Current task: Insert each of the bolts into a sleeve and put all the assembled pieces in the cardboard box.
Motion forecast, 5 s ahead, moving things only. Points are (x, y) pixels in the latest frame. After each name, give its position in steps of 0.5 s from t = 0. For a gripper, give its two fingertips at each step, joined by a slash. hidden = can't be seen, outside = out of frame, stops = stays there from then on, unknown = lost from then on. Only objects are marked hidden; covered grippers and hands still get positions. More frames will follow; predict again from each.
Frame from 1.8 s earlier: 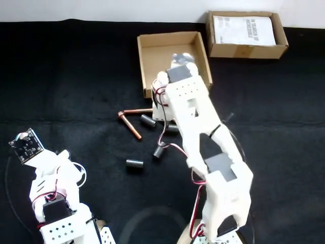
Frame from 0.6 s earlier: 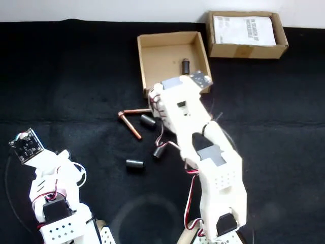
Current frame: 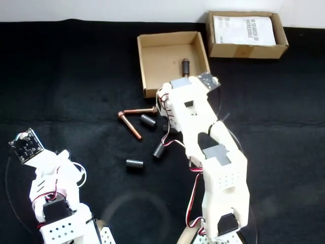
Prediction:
black cylindrical sleeve: (172, 128) (170, 128) (170, 131) (170, 134) hidden (162, 78) (196, 53) (233, 85) (230, 133) (250, 132) (277, 150)
left gripper: (64, 151)/(68, 152) (64, 151)/(68, 152) (64, 151)/(68, 152) (64, 151)/(68, 152) (64, 151)/(68, 152) (64, 151)/(68, 152) (64, 152)/(68, 152) (66, 155)/(70, 155) (75, 160)/(78, 160) (83, 146)/(87, 147) (112, 127)/(117, 130)
right gripper: (170, 123)/(180, 132) (168, 124)/(177, 132) (167, 126)/(175, 133) (166, 124)/(173, 130) (161, 104)/(169, 109) (160, 73)/(169, 77) (190, 51)/(204, 54) (221, 77)/(242, 83) (220, 127)/(238, 130) (240, 124)/(258, 128) (269, 140)/(284, 148)

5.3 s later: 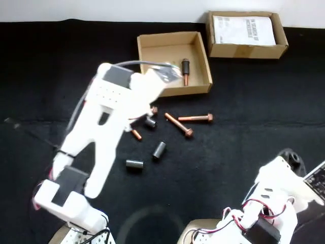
black cylindrical sleeve: (294, 161) (305, 180) (309, 188) (309, 187) (308, 184) (307, 180) (305, 175) (303, 170) (268, 149) (224, 135) (211, 125)
copper bolt: (179, 125) (179, 125) (179, 125) (179, 125) (179, 125) hidden hidden hidden hidden hidden (140, 54)
left gripper: (130, 115)/(135, 119) (142, 111)/(147, 121) (155, 111)/(157, 123) (171, 114)/(170, 126) (176, 116)/(173, 126) (176, 111)/(174, 119) (175, 105)/(175, 111) (175, 99)/(176, 103) (163, 67)/(167, 70) (145, 47)/(151, 48) (130, 35)/(138, 36)
right gripper: (287, 150)/(300, 160) (299, 171)/(310, 181) (303, 178)/(314, 189) (302, 177)/(313, 187) (302, 174)/(313, 184) (300, 170)/(312, 179) (298, 165)/(310, 174) (296, 161)/(309, 169) (260, 141)/(275, 147) (216, 129)/(232, 132) (203, 120)/(219, 121)

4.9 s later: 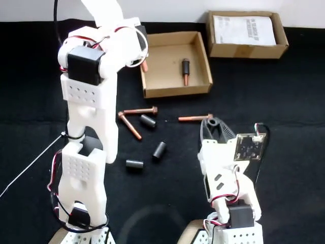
black cylindrical sleeve: (212, 125) (206, 123) (200, 122) (197, 121) (187, 123) (184, 124) (184, 124) hidden hidden hidden hidden
copper bolt: (141, 57) (137, 43) (133, 30) (109, 40) (119, 61) (149, 71) (177, 84) (190, 95) (190, 96) (187, 95) (188, 93)
left gripper: (131, 37)/(138, 37) (128, 30)/(138, 32) (125, 23)/(138, 26) (99, 36)/(116, 42) (111, 59)/(125, 65) (143, 68)/(155, 74) (172, 81)/(182, 87) (185, 92)/(195, 99) (185, 92)/(195, 100) (181, 92)/(191, 99) (182, 90)/(192, 97)
right gripper: (205, 120)/(220, 121) (199, 119)/(213, 119) (192, 118)/(206, 116) (190, 117)/(203, 115) (180, 120)/(193, 117) (177, 121)/(190, 118) (176, 121)/(189, 118) stops

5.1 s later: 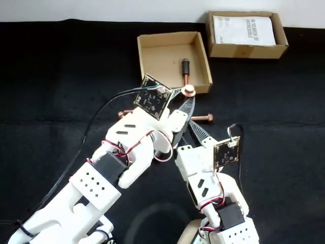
black cylindrical sleeve: hidden hidden hidden (189, 125) (190, 127) (191, 127) (188, 107) (183, 85) hidden hidden hidden
copper bolt: (188, 93) (187, 100) (187, 109) (189, 120) (190, 123) (191, 123) (188, 104) (182, 88) (181, 91) hidden hidden
left gripper: (183, 90)/(193, 97) (181, 98)/(191, 105) (181, 108)/(192, 115) (176, 118)/(187, 125) (143, 109)/(150, 113) (97, 107)/(101, 108) (78, 129)/(81, 129) (72, 141)/(76, 141) stops
right gripper: (175, 123)/(188, 119) (175, 123)/(188, 119) (178, 122)/(191, 119) (181, 121)/(196, 119) (182, 124)/(197, 121) (183, 123)/(198, 122) (180, 104)/(195, 103) (176, 84)/(188, 84) (175, 80)/(184, 81) (170, 67)/(178, 68) (166, 68)/(178, 68)

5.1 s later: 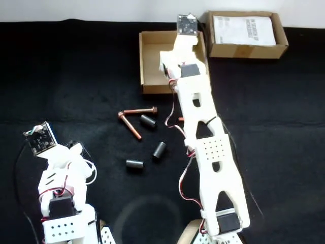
right gripper: (165, 69)/(178, 69) (171, 60)/(185, 62) (175, 55)/(191, 57) (179, 75)/(196, 77) (180, 117)/(195, 121) (174, 136)/(188, 142) (164, 143)/(177, 148) (154, 149)/(168, 154) (154, 149)/(167, 154) (154, 150)/(164, 155) (158, 142)/(166, 146)

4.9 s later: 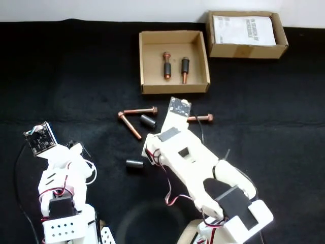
black cylindrical sleeve: hidden hidden hidden (242, 31) (260, 89) (244, 149) (235, 144) (226, 140) (220, 137) (219, 137) (219, 132)
left gripper: (71, 141)/(74, 141) (71, 141)/(74, 141) (71, 142)/(75, 142) (75, 148)/(79, 148) (85, 152)/(89, 153) (81, 140)/(85, 141) (93, 131)/(101, 131) (106, 122)/(117, 121) (115, 116)/(129, 114) (117, 114)/(133, 110) (116, 113)/(135, 109)
right gripper: (155, 150)/(162, 155) (170, 114)/(179, 118) (203, 62)/(214, 68) (228, 34)/(248, 42) (245, 92)/(266, 99) (232, 151)/(250, 157) (224, 146)/(241, 151) (216, 142)/(232, 145) (211, 139)/(226, 142) (210, 138)/(225, 141) (209, 133)/(225, 136)

